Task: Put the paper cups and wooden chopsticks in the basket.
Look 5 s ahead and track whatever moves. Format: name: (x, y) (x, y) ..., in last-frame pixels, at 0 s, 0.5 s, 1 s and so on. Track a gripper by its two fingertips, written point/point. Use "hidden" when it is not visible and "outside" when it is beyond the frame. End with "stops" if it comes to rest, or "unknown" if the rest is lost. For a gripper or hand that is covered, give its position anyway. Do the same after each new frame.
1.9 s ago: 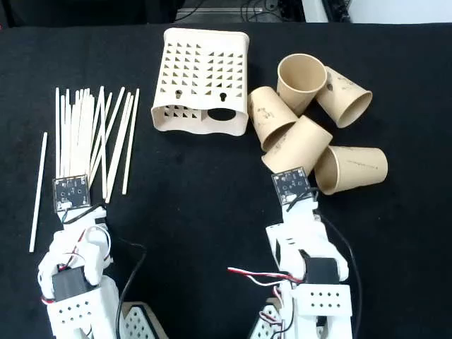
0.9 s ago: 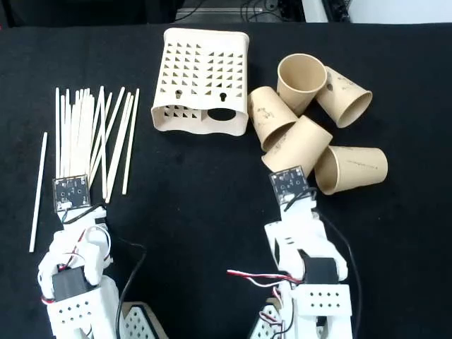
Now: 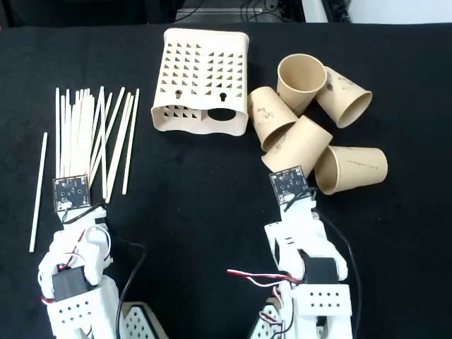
beige perforated basket: (202, 82) (202, 82) (202, 82) (202, 82) (202, 80) (203, 78) (202, 77) (200, 84) (187, 109) (172, 111) (180, 117)
brown paper cup: (350, 169) (350, 169) (350, 169) (350, 169) (350, 169) (350, 169) (350, 169) (351, 171) (356, 179) (377, 219) (371, 210)
brown paper cup: (273, 119) (273, 119) (273, 119) (273, 119) (274, 118) (275, 118) (275, 118) (276, 120) (285, 128) (280, 136) (280, 136)
brown paper cup: (297, 152) (297, 152) (297, 152) (297, 152) (297, 152) (297, 152) (297, 152) (298, 155) (307, 168) hidden (292, 194)
right gripper: (287, 219)/(294, 217) (281, 230)/(286, 224) (240, 176)/(246, 155) (220, 145)/(219, 119) (221, 133)/(222, 105) (222, 123)/(228, 95) (221, 107)/(225, 90) (220, 103)/(222, 93) (214, 105)/(218, 95) (204, 103)/(209, 96) (209, 109)/(219, 102)

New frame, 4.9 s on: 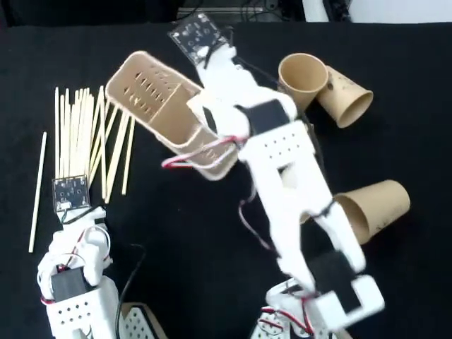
beige perforated basket: (177, 117) (191, 119) stops
brown paper cup: (302, 83) (302, 83) (302, 83) (301, 83) (306, 78) (310, 43) (260, 54) (223, 79) (215, 89) (213, 94) (211, 100)
right gripper: (208, 110)/(214, 105) (216, 106)/(239, 90) (297, 75)/(322, 59) (300, 83)/(322, 67) (308, 80)/(319, 71) (309, 50)/(316, 45) (259, 70)/(265, 63) (227, 88)/(232, 80) (221, 94)/(226, 86) (220, 98)/(225, 90) (218, 102)/(223, 94)

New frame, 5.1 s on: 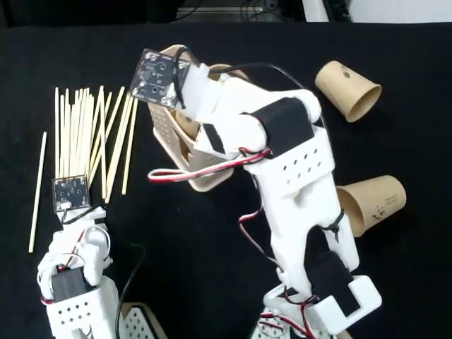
brown paper cup: (210, 101) (209, 100) (205, 114) (204, 118) stops
brown paper cup: (368, 205) (368, 205) (368, 205) (368, 205) (368, 205) (368, 205) (368, 206) (379, 192) (334, 159) (258, 126) (225, 115)
right gripper: (218, 102)/(223, 95) (217, 97)/(223, 88) (216, 97)/(225, 82) (279, 104)/(291, 81) (342, 162)/(356, 140) (355, 210)/(371, 186) (354, 212)/(378, 193) (371, 201)/(400, 186) (348, 167)/(369, 156) (279, 111)/(292, 106) (246, 97)/(260, 92)

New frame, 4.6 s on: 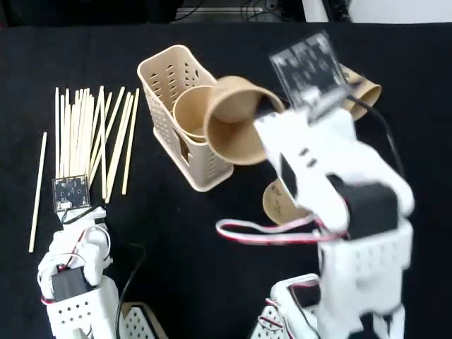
brown paper cup: (242, 120) (221, 113) (199, 107) (203, 113) stops
right gripper: (263, 99)/(275, 95) (241, 96)/(256, 91) (219, 93)/(236, 86) (300, 87)/(326, 66) (367, 101)/(400, 75) (375, 110)/(409, 83) (371, 112)/(382, 100) (379, 112)/(389, 102) (378, 111)/(403, 90) (364, 98)/(381, 82) (375, 97)/(392, 82)

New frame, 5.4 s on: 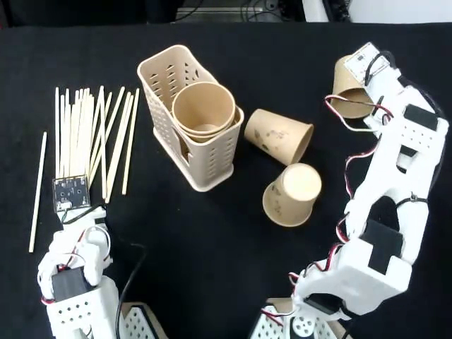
brown paper cup: (355, 87) (354, 87) (355, 91) (361, 100) (326, 80) (265, 98) (203, 117) (208, 100) (202, 104) (202, 108) (203, 109)
right gripper: (384, 100)/(405, 82) (374, 103)/(405, 87) (367, 97)/(379, 89) (379, 96)/(388, 92) (356, 77)/(366, 73) (290, 90)/(300, 86) (225, 103)/(235, 99) (230, 83)/(242, 79) (221, 90)/(232, 85) (223, 90)/(241, 82) (258, 131)/(279, 114)

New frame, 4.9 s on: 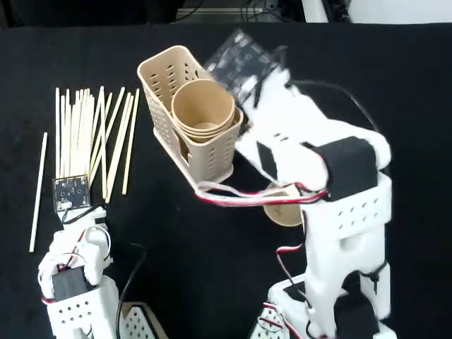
brown paper cup: hidden (280, 136) (279, 136) (275, 136) (288, 138) (307, 142) (305, 144) (297, 139) (298, 134) (297, 116) (291, 88)
brown paper cup: (291, 196) (291, 196) (290, 196) (289, 196) (289, 196) (290, 196) (289, 196) (282, 186) (283, 186) (286, 191) (287, 193)
right gripper: (246, 127)/(267, 111) (306, 145)/(329, 126) (303, 145)/(333, 117) (296, 142)/(317, 118) (308, 132)/(325, 117) (320, 138)/(339, 117) (320, 155)/(350, 129) (308, 147)/(332, 119) (308, 137)/(322, 121) (312, 114)/(323, 109) (314, 81)/(325, 78)

